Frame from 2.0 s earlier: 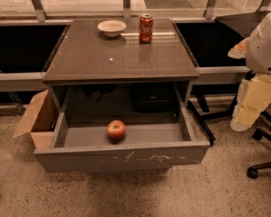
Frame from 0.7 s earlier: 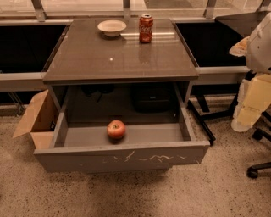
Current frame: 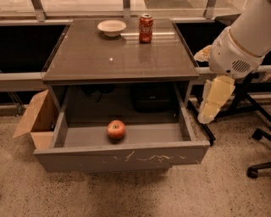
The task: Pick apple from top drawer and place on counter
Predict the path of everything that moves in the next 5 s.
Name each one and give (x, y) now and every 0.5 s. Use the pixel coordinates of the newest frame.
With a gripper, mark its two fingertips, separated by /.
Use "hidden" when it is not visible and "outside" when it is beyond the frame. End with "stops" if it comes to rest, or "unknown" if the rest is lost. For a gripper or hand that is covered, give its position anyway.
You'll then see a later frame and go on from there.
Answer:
robot gripper: (203, 121)/(195, 58) (192, 126)/(184, 67) (176, 134)/(169, 79) (160, 140)/(155, 90) (151, 139)/(147, 92) (143, 138)/(138, 94) (135, 135)/(131, 94) (128, 137)/(124, 97) (120, 139)/(117, 100) (116, 137)/(114, 107) (113, 135)/(113, 115)

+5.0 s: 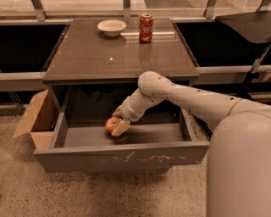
red apple: (115, 125) (116, 124) (120, 118) (124, 109) (125, 107) (115, 88) (102, 64) (101, 59) (101, 53) (99, 49) (97, 45)
robot gripper: (113, 135)/(113, 115) (115, 134)/(113, 114) (119, 129)/(116, 107) (124, 122)/(120, 97) (126, 120)/(121, 95) (115, 102)/(111, 76) (102, 78)/(98, 51) (101, 73)/(98, 46) (100, 67)/(97, 40) (97, 61)/(97, 37) (94, 56)/(96, 34)

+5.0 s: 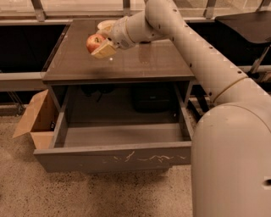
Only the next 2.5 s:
red apple: (97, 45) (97, 47) (97, 53) (98, 55) stops
robot gripper: (94, 56)/(96, 34) (93, 58)/(97, 38) (92, 62)/(98, 45) (93, 64)/(99, 47) (92, 67)/(103, 44) (91, 70)/(106, 41)

